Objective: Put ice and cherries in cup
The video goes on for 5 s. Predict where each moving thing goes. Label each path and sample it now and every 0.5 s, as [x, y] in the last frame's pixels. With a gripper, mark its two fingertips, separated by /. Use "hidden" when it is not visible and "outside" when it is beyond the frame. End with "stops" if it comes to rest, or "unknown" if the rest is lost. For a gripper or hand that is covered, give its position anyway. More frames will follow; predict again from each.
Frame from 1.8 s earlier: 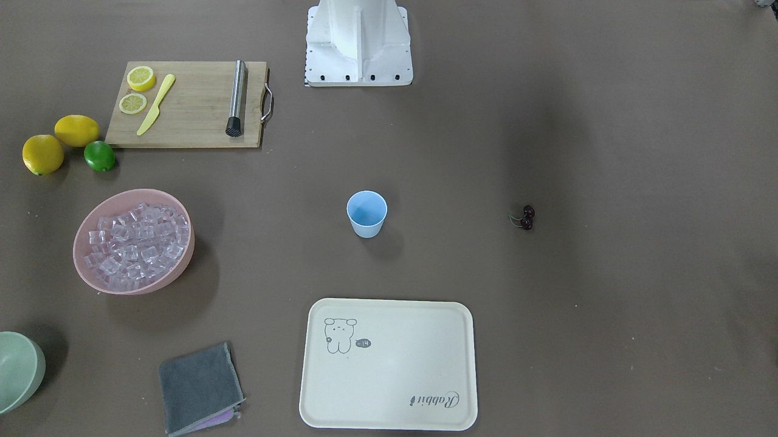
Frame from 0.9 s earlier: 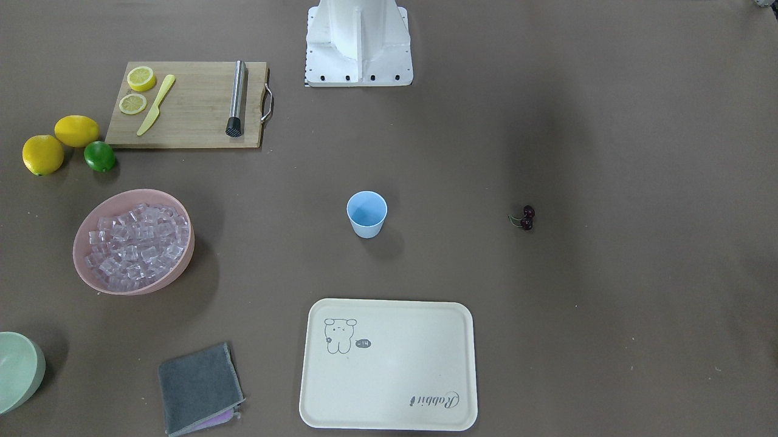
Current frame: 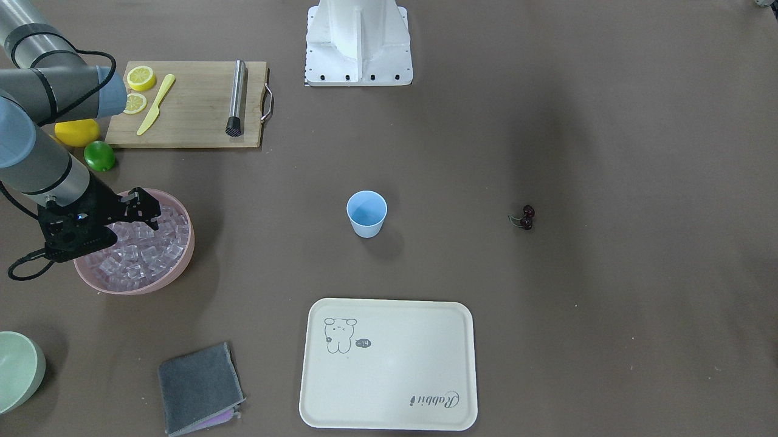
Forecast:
clear ice cube: [146, 231] [146, 231] [145, 231] [141, 232] [137, 233] [161, 224] [229, 199] [296, 186] [363, 186] hidden hidden
robot's right gripper: [155, 227]/[108, 242] [156, 230]/[112, 244] [150, 231]/[111, 243] [152, 230]/[118, 240] [144, 234]/[130, 238] [143, 232]/[129, 236] [199, 207]/[184, 212] [328, 176]/[314, 179] [375, 184]/[362, 186] [380, 203]/[368, 205] [386, 207]/[355, 211]

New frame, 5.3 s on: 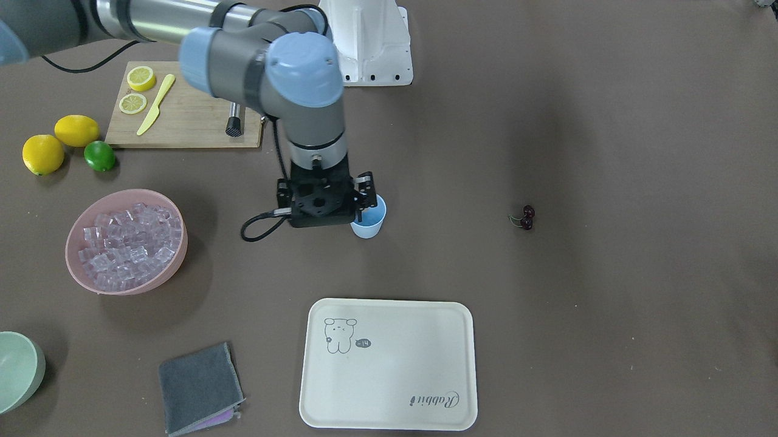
clear ice cube: [156, 248] [156, 248] [156, 248] [156, 248] [153, 248] [149, 247] [168, 239] [187, 231] [225, 224] [291, 219] [357, 214]
robot's right gripper: [360, 219]/[310, 223] [211, 219]/[157, 231] [170, 230]/[119, 246] [164, 240]/[114, 256] [159, 243]/[109, 259] [152, 249]/[122, 258] [150, 250]/[123, 258] [150, 236]/[122, 245] [274, 212]/[247, 218] [368, 211]/[343, 217] [381, 209]/[357, 215]

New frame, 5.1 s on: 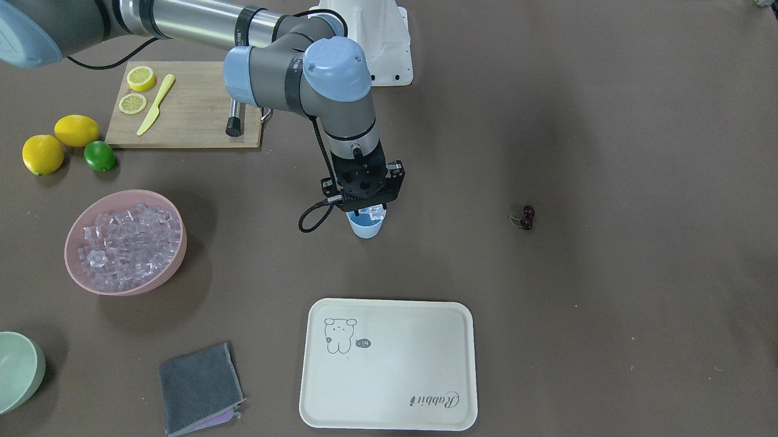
dark red cherries: [526, 218] [526, 218] [526, 218] [526, 218] [526, 218] [526, 218] [526, 218] [526, 219] [526, 220] [525, 221] [500, 219]
robot's left gripper: outside outside outside/[772, 175] [674, 216]/[627, 206] [577, 222]/[535, 214] [553, 224]/[513, 217] [545, 224]/[507, 219] [537, 221]/[504, 218] [535, 222]/[506, 219] [522, 221]/[515, 221] [514, 214]/[508, 213]
robot's right gripper: [382, 208]/[359, 214] [389, 203]/[355, 212] [354, 225]/[304, 238] [157, 266]/[99, 290] outside outside outside outside outside outside outside

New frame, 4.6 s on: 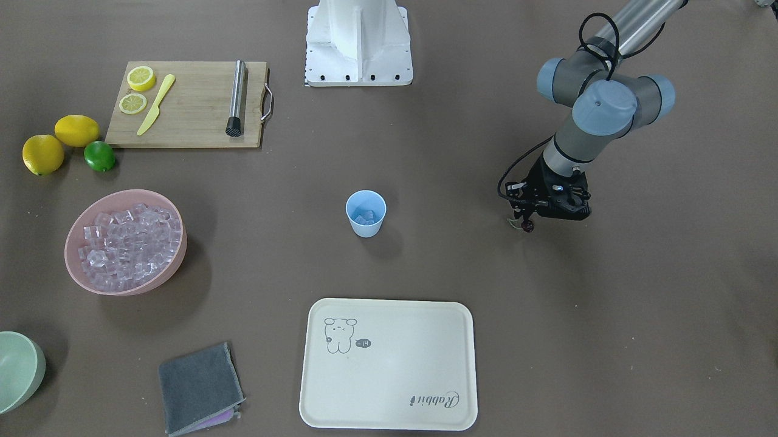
dark red cherries: [525, 221] [493, 219] [460, 217] [414, 214] [384, 208] [375, 204] [372, 209] [370, 213] stops
robot's left gripper: [520, 220]/[514, 219] [510, 213]/[504, 211] [452, 215]/[447, 214] [397, 215]/[392, 214] [376, 205]/[371, 204] [367, 199]/[361, 198] [376, 198]/[344, 191] [446, 207]/[403, 198] [588, 232]/[545, 225] [766, 217]/[716, 209] outside/[770, 177]

